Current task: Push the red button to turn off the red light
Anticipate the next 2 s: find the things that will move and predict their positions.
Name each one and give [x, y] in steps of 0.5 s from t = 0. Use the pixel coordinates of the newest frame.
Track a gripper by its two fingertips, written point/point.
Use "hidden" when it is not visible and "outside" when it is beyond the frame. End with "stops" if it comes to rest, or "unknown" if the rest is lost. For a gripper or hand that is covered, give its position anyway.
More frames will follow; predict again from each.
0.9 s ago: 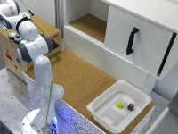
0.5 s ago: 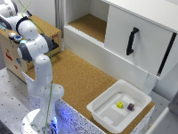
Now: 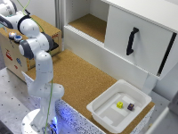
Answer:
gripper: [14, 23]/[5, 28] [11, 25]/[8, 27] [10, 26]/[10, 26] [10, 28]/[10, 28] [11, 29]/[10, 29]

